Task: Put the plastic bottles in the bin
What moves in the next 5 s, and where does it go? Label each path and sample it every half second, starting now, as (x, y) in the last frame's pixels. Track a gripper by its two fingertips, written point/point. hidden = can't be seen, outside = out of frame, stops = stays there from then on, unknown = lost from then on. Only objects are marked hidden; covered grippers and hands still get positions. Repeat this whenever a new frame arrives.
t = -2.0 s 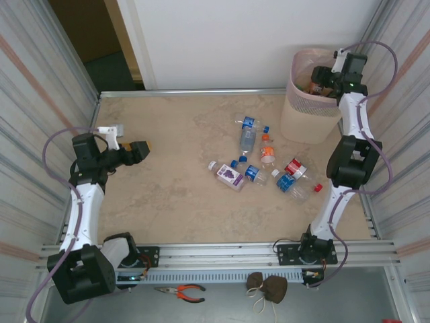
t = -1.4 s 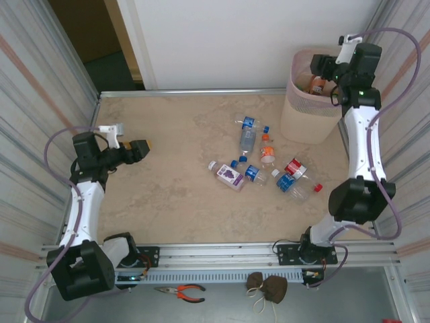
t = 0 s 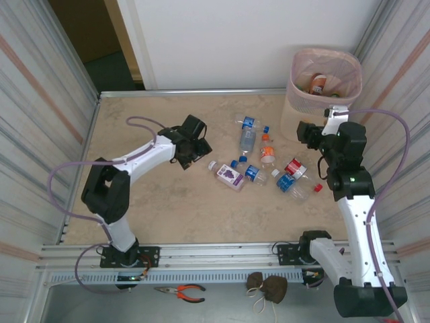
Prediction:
grape juice bottle with white cap: (228, 176) (228, 176) (228, 175) (225, 174) (218, 165) (215, 152) (218, 162) (219, 166) (219, 166) (241, 137) (277, 89)
robot's left gripper: (192, 162)/(206, 152) (203, 169)/(217, 157) (210, 173)/(219, 163) (210, 171)/(216, 164) (200, 152)/(207, 147) (205, 127)/(210, 131) (213, 136)/(214, 148) (216, 142)/(214, 156) (216, 142)/(215, 156) (207, 135)/(207, 161) (200, 137)/(203, 163)
robot's right gripper: (305, 121)/(325, 122) (306, 126)/(326, 127) (308, 128)/(328, 129) (309, 131)/(329, 131) (295, 132)/(313, 130) (263, 137)/(275, 125) (232, 167)/(232, 139) (222, 173)/(220, 150) (222, 172)/(220, 154) (226, 162)/(227, 145) (265, 102)/(276, 91)

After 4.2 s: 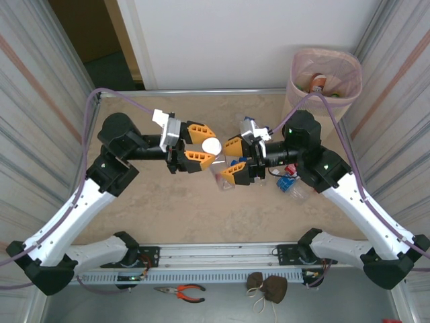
grape juice bottle with white cap: (219, 166) (255, 118) (292, 70) (308, 64) (324, 59) (315, 73) (315, 81) (316, 84) stops
robot's left gripper: (215, 139)/(214, 157) (203, 135)/(204, 161) (200, 139)/(203, 164) (197, 140)/(201, 164) (195, 139)/(201, 162) (194, 137)/(200, 159) (192, 136)/(199, 159) (192, 138)/(199, 159) (196, 133)/(205, 152) (200, 130)/(211, 144) (189, 128)/(201, 136)
robot's right gripper: (222, 171)/(220, 153) (237, 145)/(241, 130) (288, 73)/(301, 69) (340, 48)/(345, 61) (334, 50)/(332, 67) (320, 71)/(316, 85) (323, 67)/(317, 89) (331, 57)/(325, 79) (313, 60)/(322, 75) (269, 118)/(288, 116) (240, 168)/(250, 153)

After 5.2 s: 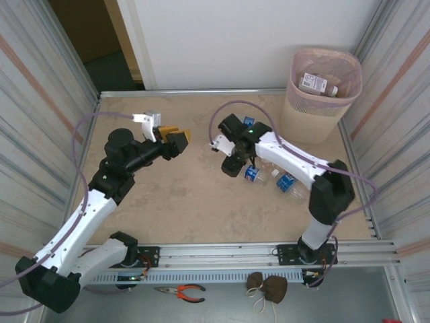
Pepsi bottle with blue cap: (251, 173) (251, 173) (251, 173) (251, 173) (249, 173) (250, 151) (251, 123) (287, 82) (310, 61) (311, 68) (308, 82)
robot's left gripper: (178, 129)/(190, 133) (166, 133)/(176, 134) (166, 133)/(176, 134) (166, 134)/(176, 134) (166, 136)/(176, 136) (166, 137)/(176, 137) (166, 137)/(176, 136) (166, 137)/(176, 136) (166, 137)/(176, 136) (163, 137)/(173, 137) (162, 138)/(172, 138)
robot's right gripper: (230, 169)/(238, 155) (224, 167)/(231, 153) (229, 168)/(236, 156) (230, 168)/(235, 158) (230, 167)/(234, 161) (216, 148)/(219, 145) (237, 101)/(242, 99) (293, 54)/(299, 53) (327, 27)/(334, 26) (312, 51)/(318, 51) (296, 65)/(301, 65)

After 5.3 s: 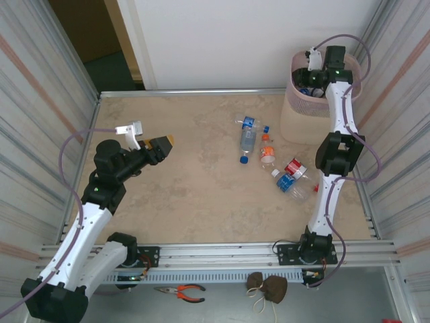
orange-label bottle with orange cap: (267, 152) (267, 152) (267, 152) (267, 152) (267, 152) (267, 152) (267, 152) (266, 150) (266, 139) (284, 103) (315, 74)
robot's right gripper: (293, 78)/(297, 78) (294, 70)/(304, 71) (294, 63)/(307, 62) (274, 97)/(286, 92) (268, 135)/(280, 131) (260, 145)/(277, 145) (258, 149)/(273, 149) (258, 150)/(271, 149) (260, 136)/(273, 136) (269, 104)/(283, 104) (311, 62)/(327, 64)

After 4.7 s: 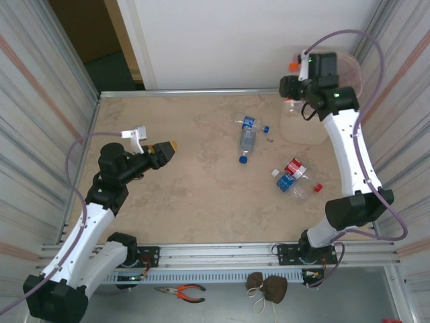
orange-label bottle with orange cap: (292, 89) (331, 64) (346, 70) (339, 82) (336, 90) stops
robot's left gripper: (167, 145)/(176, 144) (168, 145)/(178, 144) (169, 129)/(180, 130) (175, 129)/(186, 131) (176, 129)/(187, 130) (183, 125)/(193, 129) (208, 132)/(218, 137) (235, 147)/(246, 154) (236, 160)/(248, 166) (240, 160)/(251, 165) (240, 161)/(247, 164)
robot's right gripper: (286, 85)/(301, 85) (324, 57)/(340, 60) (341, 65)/(355, 66) (334, 84)/(347, 84) (327, 88)/(344, 87) (327, 77)/(348, 76) (322, 96)/(343, 98) (315, 119)/(336, 122) (312, 124)/(333, 127) stops

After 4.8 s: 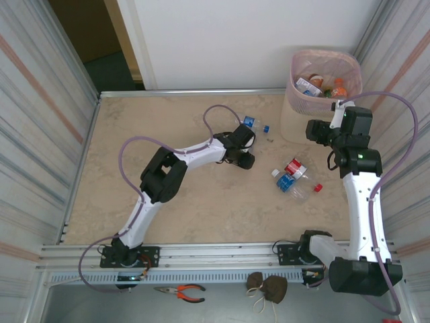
clear water bottle with blue cap: (247, 143) (243, 139) (256, 117) (264, 100) (265, 106) (265, 111) (266, 113) (267, 114) (289, 78) (329, 63) (329, 63)
robot's left gripper: (241, 160)/(249, 164) (235, 161)/(241, 163) (247, 138)/(253, 143) (256, 127)/(258, 135) (257, 135)/(254, 145) (258, 142)/(254, 153) (258, 143)/(254, 154) (259, 136)/(253, 156) (242, 135)/(242, 158) (236, 135)/(238, 157) (232, 133)/(235, 154)
robot's right gripper: (313, 125)/(335, 127) (313, 124)/(335, 127) (299, 117)/(317, 118) (287, 115)/(304, 106) (275, 122)/(285, 98) (271, 115)/(279, 92) (266, 119)/(270, 100) (268, 118)/(272, 102) (286, 78)/(298, 70) (332, 55)/(340, 63) (342, 52)/(343, 64)

